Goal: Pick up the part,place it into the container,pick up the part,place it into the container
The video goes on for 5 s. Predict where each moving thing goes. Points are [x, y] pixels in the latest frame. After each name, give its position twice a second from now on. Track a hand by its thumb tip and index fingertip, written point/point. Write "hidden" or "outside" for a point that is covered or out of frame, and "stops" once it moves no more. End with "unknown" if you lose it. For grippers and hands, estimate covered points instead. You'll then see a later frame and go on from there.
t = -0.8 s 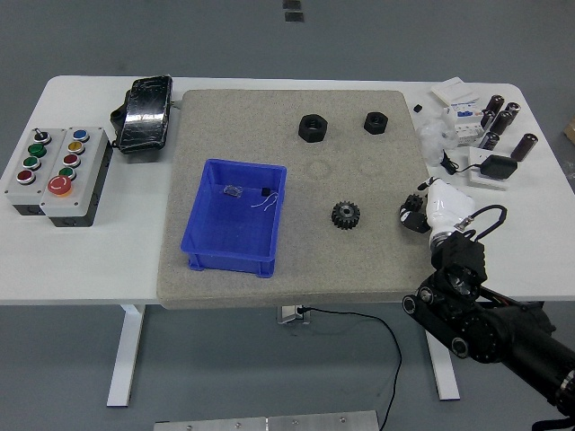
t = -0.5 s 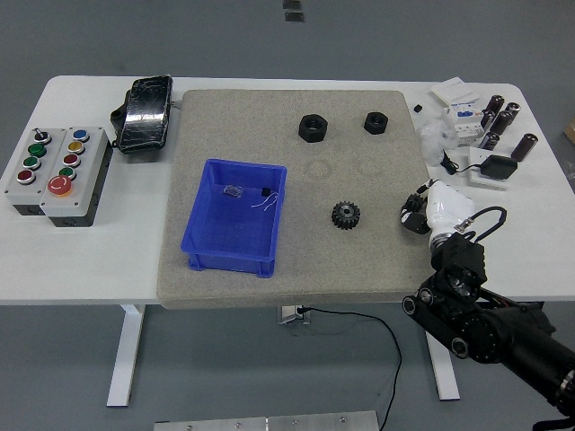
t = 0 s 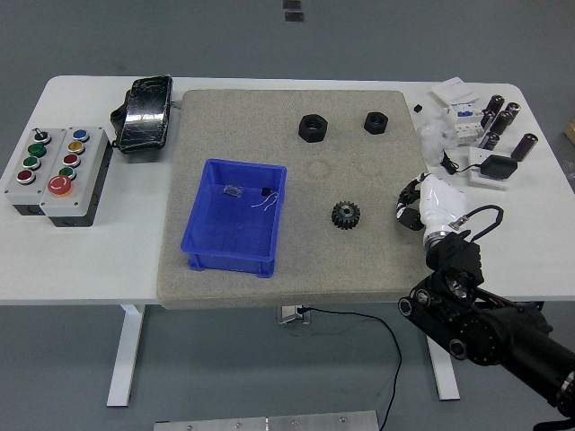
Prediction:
small black gear: [409, 196] [304, 169] hidden hidden [243, 249] stops
large black gear: [346, 215] hidden hidden [346, 215] [346, 215] [346, 215] [346, 214] [341, 204] [281, 197] [244, 211] [242, 206]
white and black robot hand: [400, 204]/[409, 187] [298, 180]/[303, 156] [259, 203]/[259, 176] [242, 214]/[239, 183] [301, 191]/[311, 156] [319, 221]/[348, 181] [328, 229]/[347, 192] [334, 217]/[342, 189] [276, 214]/[280, 179] [245, 230]/[241, 192] [247, 235]/[243, 184]

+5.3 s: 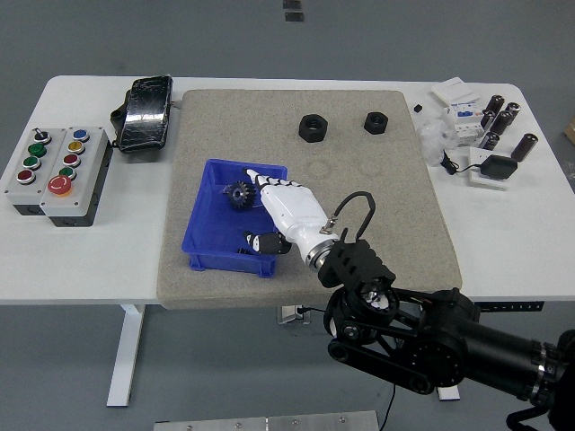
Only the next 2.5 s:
white and black robot hand: [246, 234]/[245, 170] [312, 194]/[333, 140] [435, 162]/[457, 126] [520, 129]/[530, 102] [544, 105]/[558, 97] [550, 105]/[561, 100]

